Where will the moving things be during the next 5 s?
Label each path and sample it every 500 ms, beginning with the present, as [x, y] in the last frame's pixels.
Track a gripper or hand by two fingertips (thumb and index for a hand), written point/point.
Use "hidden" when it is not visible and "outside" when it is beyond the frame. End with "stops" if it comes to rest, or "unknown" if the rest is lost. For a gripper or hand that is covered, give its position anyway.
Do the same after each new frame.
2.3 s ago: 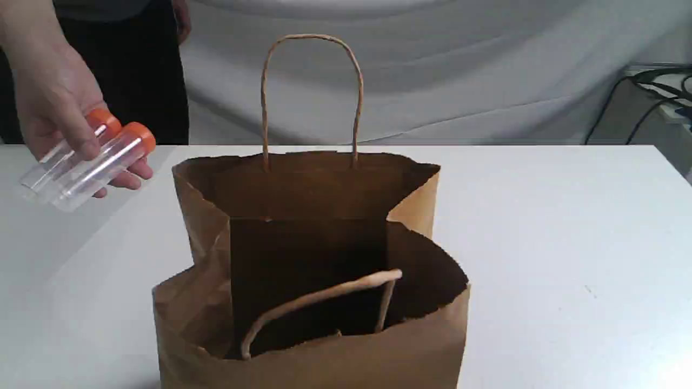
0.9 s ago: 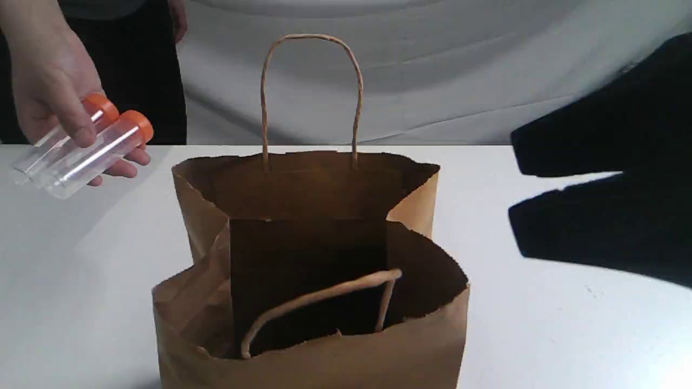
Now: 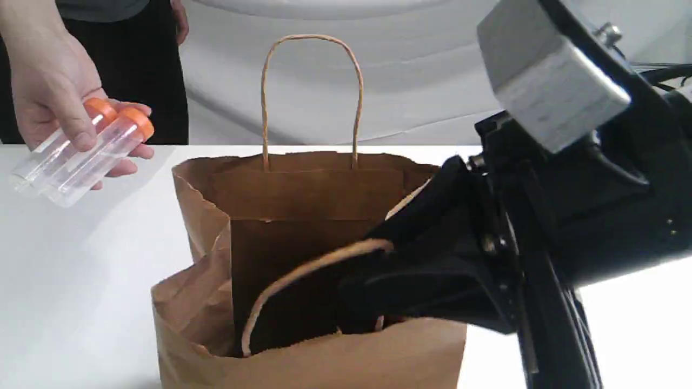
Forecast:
brown paper bag: [313, 279] [315, 280] [316, 281] [316, 281] [317, 282] [332, 288] [347, 294] [344, 278] [342, 276] [340, 273] [327, 235]
clear tube with orange cap: [99, 157] [88, 165] [98, 151] [103, 149] [106, 142] [145, 105] [183, 69] [237, 19] hidden hidden hidden
clear tube with orange cap: [65, 147] [52, 152] [63, 139] [71, 140] [78, 132] [118, 103] [157, 73] [203, 21] hidden hidden hidden
left gripper: outside outside outside [190, 93]/[177, 116] [244, 158]/[230, 176] [261, 179]/[250, 195] [278, 200]/[269, 215] [226, 208]/[217, 225] [227, 204]/[218, 219] [228, 199]/[218, 213] [226, 121]/[218, 137]
right gripper: [348, 257]/[342, 294] [356, 257]/[351, 281] [353, 263]/[348, 284] [356, 263]/[351, 284] [359, 266]/[356, 287] [363, 194]/[366, 216] [367, 121]/[376, 145] [345, 96]/[353, 118] [339, 87]/[348, 110] [333, 79]/[343, 103] [348, 79]/[357, 101]
hand on the left: [85, 145]/[149, 111] [72, 155]/[134, 117] [83, 137]/[141, 121] [91, 136]/[147, 121] [95, 131]/[149, 121] [129, 100]/[180, 94] [162, 69]/[210, 67] [224, 3]/[280, 13] outside outside outside
hand on the right: [177, 26]/[178, 42] [178, 26]/[180, 42] [176, 26]/[178, 41] [176, 26]/[178, 41] [175, 26]/[177, 41] [173, 23]/[176, 38] [171, 20]/[175, 35] outside outside [199, 48]/[203, 59] [199, 46]/[211, 59]

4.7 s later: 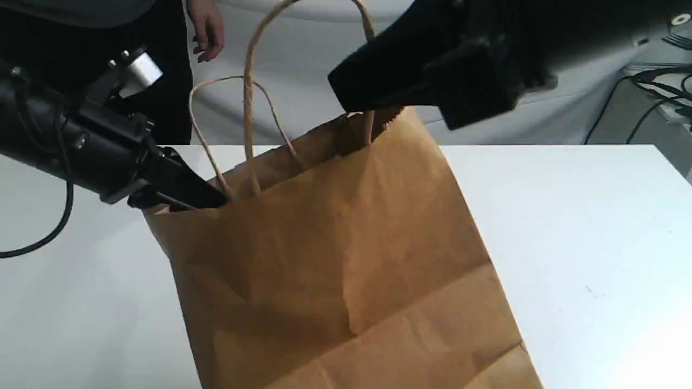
brown paper bag: [339, 272] [318, 211] [307, 216] [320, 251] [319, 257] [319, 257] [319, 257] [321, 261] stops
left gripper: [228, 198]/[218, 211] [225, 70]/[218, 88] [232, 72]/[227, 91] [254, 104]/[247, 121] [258, 109]/[250, 126] [264, 111]/[257, 130] [235, 71]/[227, 91] [206, 28]/[199, 51] [180, 35]/[170, 60] [156, 37]/[147, 63] outside
right gripper: [331, 76]/[341, 99] [359, 81]/[368, 102] [387, 150]/[389, 173] [375, 150]/[381, 173] [374, 168]/[381, 189] [372, 170]/[379, 191] [373, 171]/[381, 192] [393, 161]/[361, 207] [454, 155]/[427, 209] [566, 149]/[563, 182] outside
hand on the left: outside outside outside outside [15, 104]/[4, 108] outside [182, 92]/[164, 93] [237, 85]/[249, 95] [319, 71]/[338, 86] [408, 48]/[424, 60] [483, 67]/[495, 79]
hand on the right: [199, 48]/[203, 59] [199, 45]/[216, 59] [191, 37]/[202, 50] [178, 36]/[185, 50] [204, 43]/[210, 54] [298, 40]/[304, 54] [334, 42]/[336, 56] outside outside outside outside

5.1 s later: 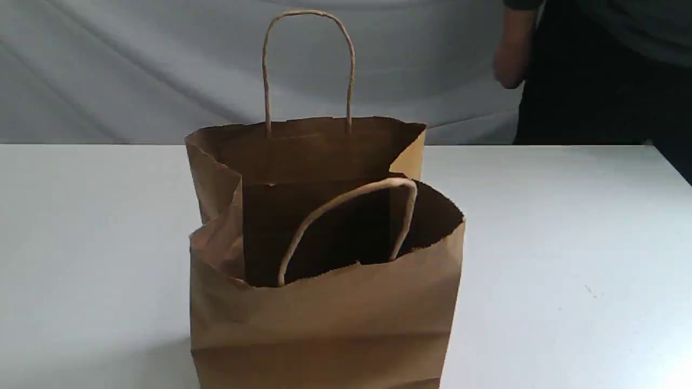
right gripper: outside outside [655, 161]/[666, 332] [649, 177]/[663, 343] [648, 212]/[664, 364] outside outside outside outside outside outside
hand on the left: [497, 73]/[508, 85] [597, 65]/[608, 78] outside outside outside outside outside outside outside outside outside

